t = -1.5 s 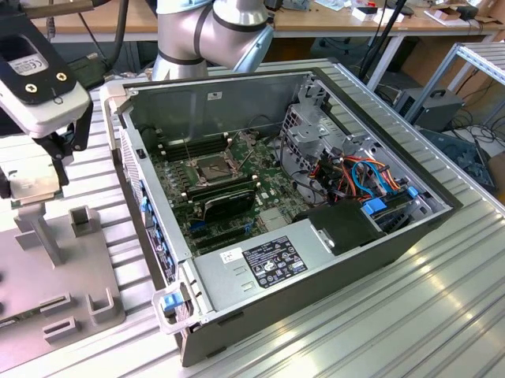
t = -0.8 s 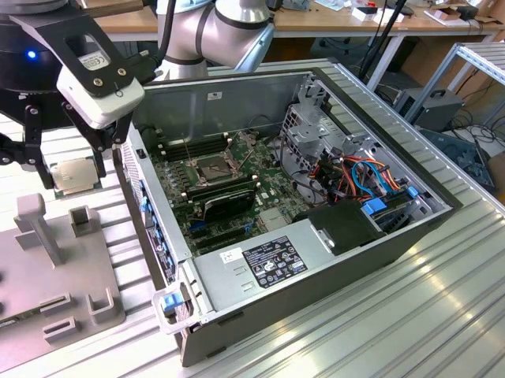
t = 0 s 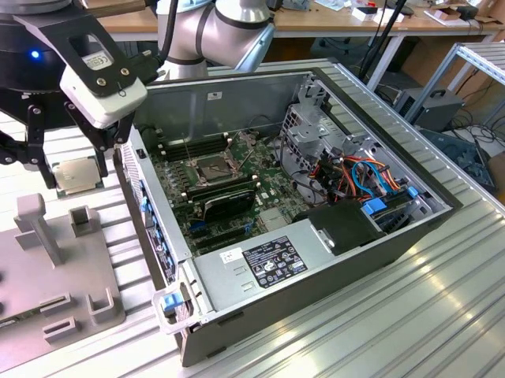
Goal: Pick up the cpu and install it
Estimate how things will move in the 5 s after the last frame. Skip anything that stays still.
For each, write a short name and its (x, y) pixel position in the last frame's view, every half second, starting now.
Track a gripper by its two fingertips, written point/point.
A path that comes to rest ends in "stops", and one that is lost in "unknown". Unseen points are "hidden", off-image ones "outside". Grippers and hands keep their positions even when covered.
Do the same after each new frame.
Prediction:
square silver CPU: (77, 176) (86, 174) (95, 172) (98, 172) (100, 171) (100, 171) (105, 170) (111, 169) (118, 167) (126, 166) (133, 164)
gripper: (101, 175)/(56, 185) (109, 173)/(65, 183) (117, 171)/(74, 181) (121, 170)/(78, 180) (121, 170)/(79, 180) (122, 170)/(79, 180) (126, 169)/(84, 179) (132, 168)/(90, 178) (138, 167)/(98, 176) (146, 165)/(106, 174) (152, 163)/(113, 173)

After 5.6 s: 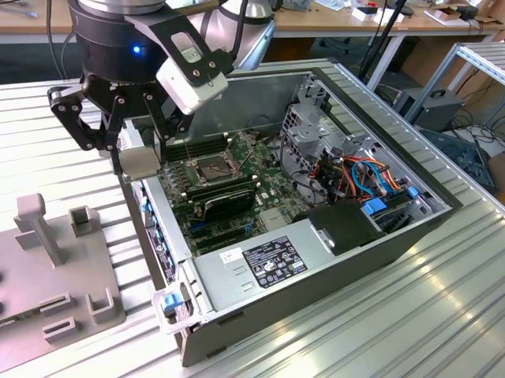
square silver CPU: (140, 163) (146, 161) (156, 159) (166, 157) (174, 155) (181, 154) (189, 152) (197, 151) (205, 149) (213, 148) (222, 146)
gripper: (159, 162)/(121, 171) (166, 160)/(129, 169) (174, 159)/(138, 167) (183, 157)/(147, 165) (192, 155)/(157, 163) (198, 153)/(164, 161) (205, 152)/(171, 160) (211, 150)/(178, 158) (218, 149)/(186, 156) (226, 147)/(195, 155) (234, 145)/(203, 153)

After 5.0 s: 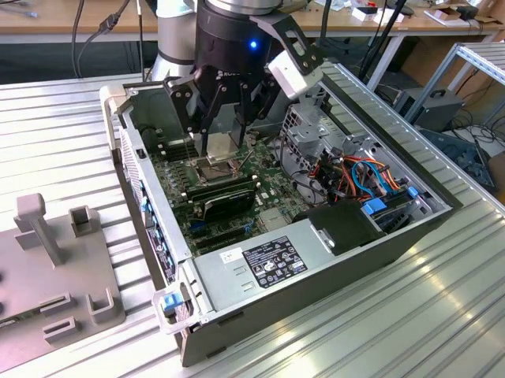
square silver CPU: (222, 146) (228, 144) (229, 144) (230, 144) (234, 143) (239, 142) (243, 142) (247, 141) (250, 140) (255, 139) (262, 138)
gripper: (234, 145)/(203, 153) (240, 144)/(210, 151) (241, 144)/(211, 151) (241, 144)/(212, 151) (245, 143)/(215, 150) (251, 142)/(222, 148) (259, 140)/(231, 147) (261, 139)/(234, 146) (262, 139)/(234, 146) (265, 139)/(237, 145) (271, 138)/(244, 144)

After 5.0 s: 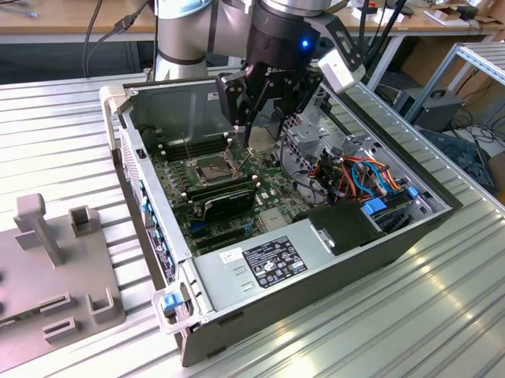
square silver CPU: (262, 138) (268, 138) (272, 138) (273, 138) (274, 138) (274, 138) (273, 139) (272, 139) (268, 139) (264, 139) (261, 138)
gripper: (271, 138)/(244, 144) (277, 137)/(251, 143) (282, 136)/(256, 142) (283, 135)/(257, 142) (282, 136)/(257, 142) (282, 137)/(256, 143) (282, 137)/(256, 143) (282, 138)/(256, 144) (278, 139)/(253, 145) (274, 138)/(248, 144) (269, 135)/(244, 141)

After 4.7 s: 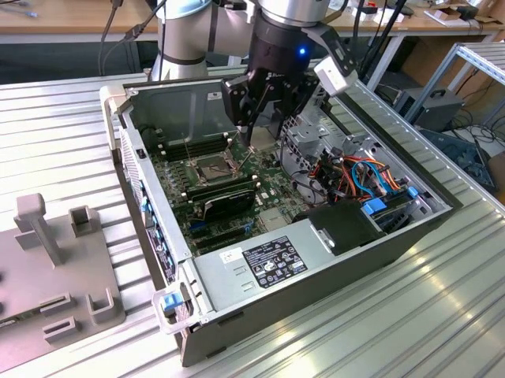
square silver CPU: (262, 139) (261, 138) (260, 137) (259, 136) (258, 135) (255, 134) (252, 132) (249, 131) stops
gripper: (271, 136)/(246, 142) (269, 135)/(243, 141) (269, 135)/(243, 141) (268, 135)/(243, 141) (266, 133)/(241, 139) (264, 132)/(239, 138) (261, 130)/(236, 135) (258, 129)/(233, 134) stops

